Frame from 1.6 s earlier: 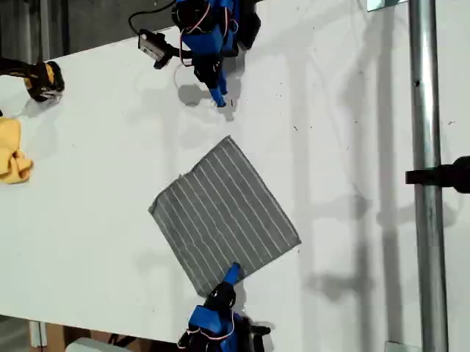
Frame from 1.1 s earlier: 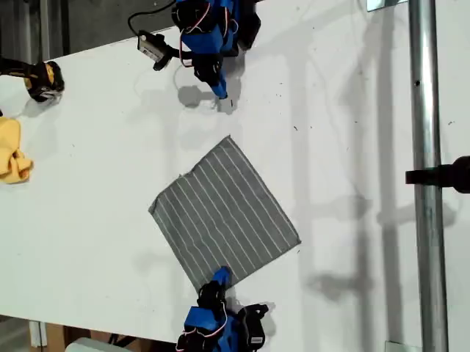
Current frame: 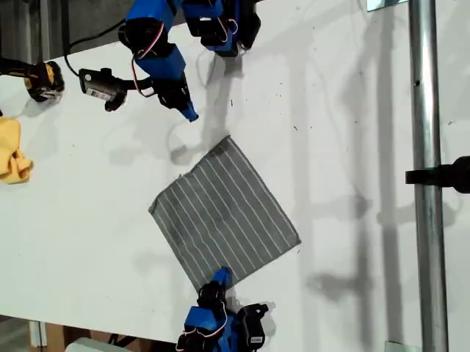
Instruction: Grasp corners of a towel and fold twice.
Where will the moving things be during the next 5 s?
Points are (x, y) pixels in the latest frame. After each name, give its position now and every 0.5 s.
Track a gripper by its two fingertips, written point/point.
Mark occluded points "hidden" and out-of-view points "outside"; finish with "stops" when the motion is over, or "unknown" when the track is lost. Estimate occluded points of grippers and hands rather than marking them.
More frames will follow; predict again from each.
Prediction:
robot's right gripper: (189, 114)/(189, 114) (194, 127)/(194, 127) (205, 129)/(221, 142) (211, 135)/(228, 149) (217, 140)/(233, 153) (215, 138)/(230, 150) (219, 136)/(233, 147) (218, 139)/(230, 148) (217, 140)/(217, 141) stops

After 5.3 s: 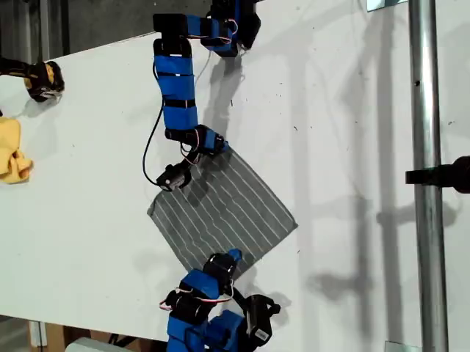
gray striped towel: (220, 217) (220, 217) (220, 217) (220, 217) (220, 217) (220, 217) (220, 217) (220, 218) (226, 204) (228, 200) (219, 207)
robot's left gripper: (241, 246)/(241, 246) (256, 233)/(256, 233) (261, 232)/(249, 249) (271, 231)/(258, 250) (278, 228)/(267, 247) (282, 228)/(275, 244) (286, 222)/(285, 224) (286, 221)/(285, 222) (288, 209)/(288, 209) (294, 207)/(294, 207) (255, 214)/(255, 214)
robot's right gripper: (218, 140)/(218, 141) (219, 140)/(219, 140) (220, 140)/(220, 140) (220, 140)/(220, 140) (219, 141)/(219, 141) (220, 141)/(220, 141) (220, 139)/(221, 139) (215, 144)/(216, 144) (214, 124)/(214, 124) (214, 123)/(214, 124) (186, 154)/(186, 154)

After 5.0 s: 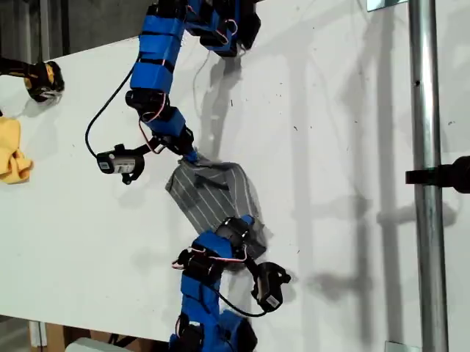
gray striped towel: (219, 207) (211, 212) (202, 217) (199, 220) (204, 218) (205, 216) stops
robot's left gripper: (255, 214)/(255, 214) (220, 232)/(220, 233) (198, 253)/(198, 253) (200, 259)/(200, 260) (222, 251)/(222, 251) (230, 245)/(230, 245) (237, 243)/(237, 243) (240, 250)/(242, 271) (233, 266)/(236, 279) (232, 266)/(232, 269) (234, 260)/(233, 262)
robot's right gripper: (186, 154)/(186, 154) (162, 175)/(162, 175) (141, 193)/(141, 193) (146, 181)/(146, 181) (166, 165)/(166, 165) (186, 159)/(186, 159) (179, 159)/(179, 160) (171, 151)/(179, 171) (150, 126)/(154, 148) (158, 90)/(157, 113) (156, 134)/(163, 155)

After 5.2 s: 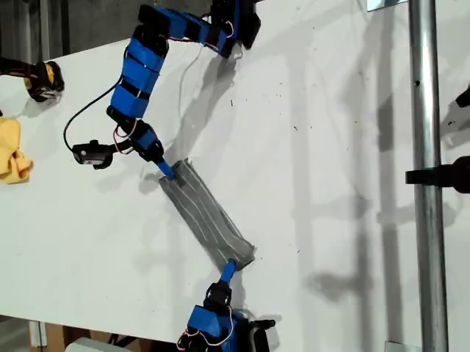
gray striped towel: (208, 216) (208, 216) (207, 216) (202, 208) (198, 174) (205, 150) (209, 155) (209, 168) (207, 176) (205, 183) (205, 186)
robot's right gripper: (158, 151)/(166, 171) (173, 163)/(181, 182) (173, 167)/(178, 179) (179, 165)/(179, 166) (175, 127)/(175, 127) (190, 94)/(190, 95) (195, 109)/(195, 110) (189, 149)/(189, 150) (198, 177)/(198, 178) (190, 195)/(194, 215) (154, 137)/(154, 137)

